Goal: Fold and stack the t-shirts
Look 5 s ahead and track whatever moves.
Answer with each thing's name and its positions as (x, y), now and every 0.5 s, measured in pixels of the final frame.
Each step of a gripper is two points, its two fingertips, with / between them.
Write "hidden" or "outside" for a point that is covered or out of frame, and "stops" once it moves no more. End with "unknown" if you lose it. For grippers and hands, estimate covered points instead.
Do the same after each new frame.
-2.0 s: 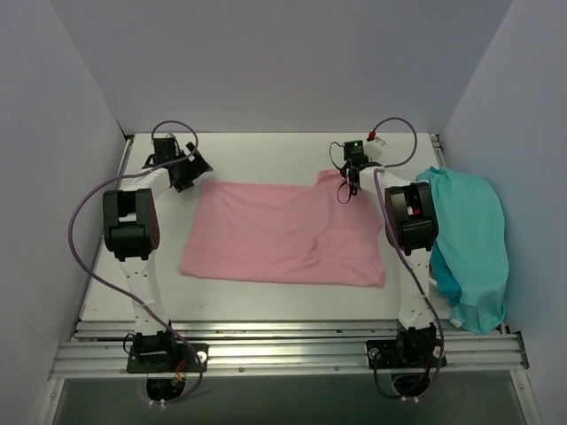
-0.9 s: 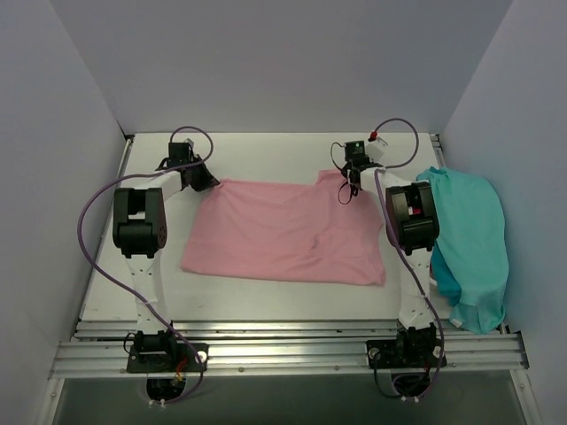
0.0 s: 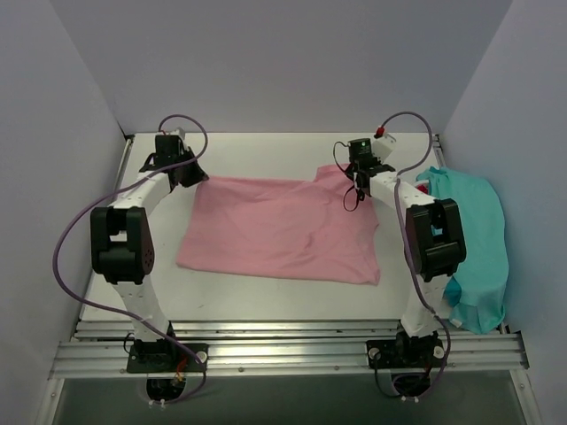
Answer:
pink t-shirt: (283, 228) (281, 235) (279, 243) stops
robot's left gripper: (207, 176)/(207, 176) (201, 191)/(201, 191) (186, 230)/(201, 222) (172, 221)/(195, 205) (174, 221)/(198, 207) (174, 220)/(198, 206) (175, 219)/(199, 205) stops
robot's right gripper: (354, 172)/(354, 172) (352, 185)/(352, 185) (348, 232)/(361, 240) (342, 211)/(367, 229) (350, 220)/(350, 220) (341, 225)/(341, 225) (326, 251)/(326, 251) (338, 227)/(338, 227) (328, 238)/(328, 238) (307, 286)/(308, 286) (317, 241)/(343, 255)

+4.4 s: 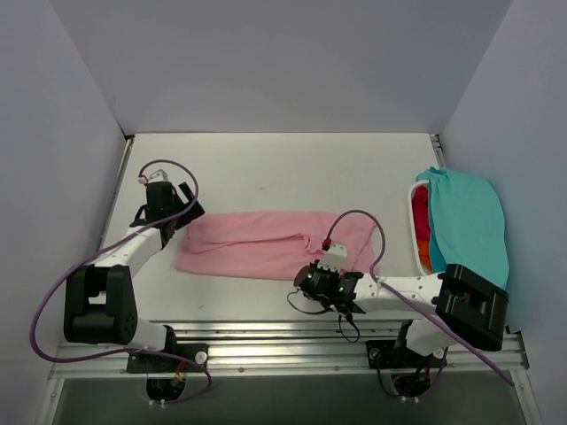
pink t-shirt: (278, 246) (276, 245) (274, 243) (268, 235) (257, 213) (245, 192) (244, 191) (244, 191) (255, 192) (275, 198) (289, 207)
robot's left gripper: (178, 220)/(201, 207) (179, 221)/(202, 208) (182, 221)/(204, 208) (181, 219)/(204, 206) (182, 217)/(204, 204) (180, 213)/(203, 200) (177, 216)/(200, 203) (174, 220)/(197, 206) (174, 222)/(197, 208) (217, 237)/(241, 229) (250, 249)/(275, 245)
robot's right gripper: (308, 284)/(308, 284) (312, 242)/(338, 255) (332, 269)/(357, 285) (330, 247)/(330, 247) (291, 161)/(294, 163) (326, 152)/(346, 170) (229, 225)/(251, 235) (202, 232)/(221, 241) (238, 244)/(238, 244) (298, 249)/(298, 249) (325, 262)/(325, 262)

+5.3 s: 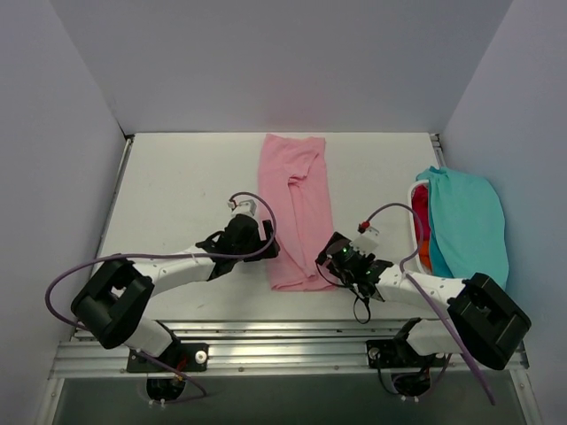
pink t-shirt: (297, 213) (297, 213) (298, 213) (298, 216) (294, 220) (291, 224) stops
robot's left gripper: (254, 250)/(279, 247) (269, 269)/(294, 268) (278, 269)/(305, 268) (289, 273)/(289, 273) (276, 283)/(276, 283) (269, 286)/(274, 286) (267, 288)/(279, 287) (254, 292)/(280, 291) (259, 296)/(283, 295) (278, 294)/(278, 294) (271, 293)/(271, 293)
robot's right gripper: (321, 256)/(340, 267) (327, 275)/(337, 280) (336, 282)/(340, 284) (339, 284)/(339, 284) (338, 284)/(338, 284) (336, 284)/(336, 284) (330, 281)/(343, 289) (330, 280)/(343, 287) (327, 278)/(338, 284) (328, 279)/(337, 284) (332, 282)/(341, 288)

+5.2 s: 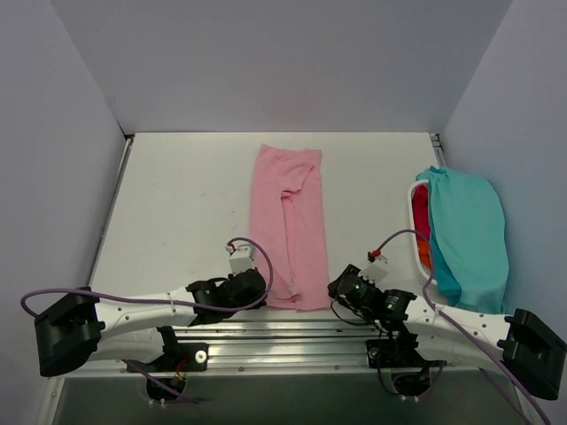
pink t-shirt: (288, 229) (289, 232) (290, 230) (287, 215) (288, 208) (285, 205) stops
robot's left gripper: (266, 293)/(266, 293) (265, 297)/(265, 297) (263, 292)/(263, 292) (264, 255)/(264, 255) (254, 239)/(254, 239) (252, 207)/(253, 207) (252, 168)/(269, 157) (230, 202)/(249, 191) (226, 244)/(246, 233) (236, 235)/(254, 224) (239, 239)/(257, 229)
robot's right gripper: (330, 287)/(338, 292) (316, 303)/(317, 303) (322, 295)/(322, 295) (320, 261)/(320, 261) (323, 239)/(323, 239) (319, 207)/(319, 207) (313, 165)/(337, 180) (321, 211)/(346, 226) (315, 234)/(339, 246) (316, 236)/(319, 238) (317, 238)/(317, 238)

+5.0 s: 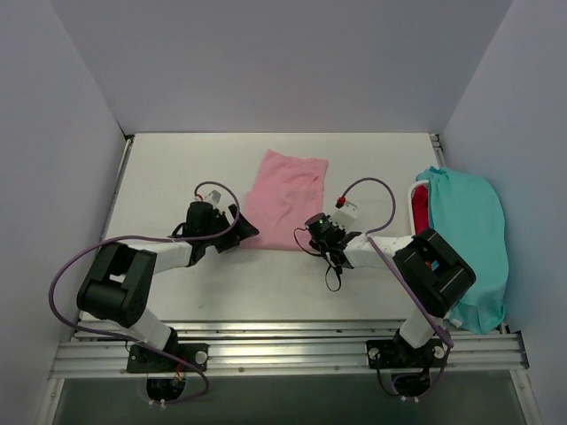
pink t-shirt: (285, 203) (285, 204) (292, 205) (298, 205) (283, 224) (277, 223) (274, 213) (271, 208) (275, 183) (276, 181) (284, 178)
robot's left gripper: (240, 241)/(258, 231) (246, 251)/(265, 241) (250, 245)/(266, 237) (261, 239)/(261, 239) (253, 261)/(254, 260) (246, 241)/(246, 241) (235, 209)/(235, 209) (241, 190)/(241, 190) (248, 150)/(263, 140) (217, 163)/(237, 150) (269, 196)/(288, 183)
robot's right gripper: (317, 238)/(317, 238) (318, 239)/(318, 239) (323, 241)/(323, 241) (325, 243)/(325, 243) (327, 251)/(327, 251) (319, 231)/(319, 231) (310, 211)/(310, 211) (313, 197)/(313, 197) (327, 158)/(348, 172) (330, 154)/(353, 172) (328, 198)/(352, 214)

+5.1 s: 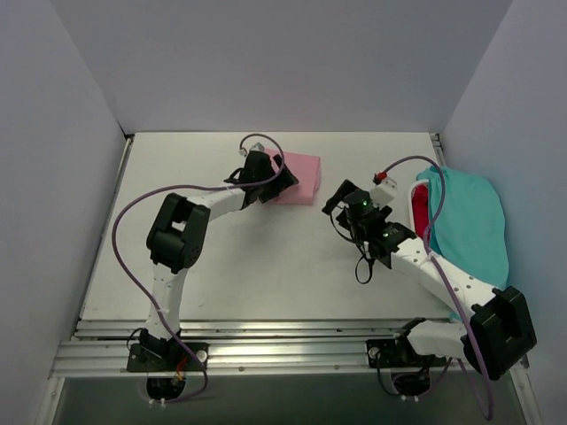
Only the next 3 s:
pink t-shirt: (286, 177) (285, 174) (285, 174) (280, 164) (215, 165) (151, 165) (151, 170)
robot's left gripper: (278, 192)/(297, 179) (288, 200)/(308, 188) (279, 214)/(291, 194) (273, 178)/(273, 178) (179, 172)/(179, 172) (127, 183)/(141, 160) (110, 154)/(127, 131)

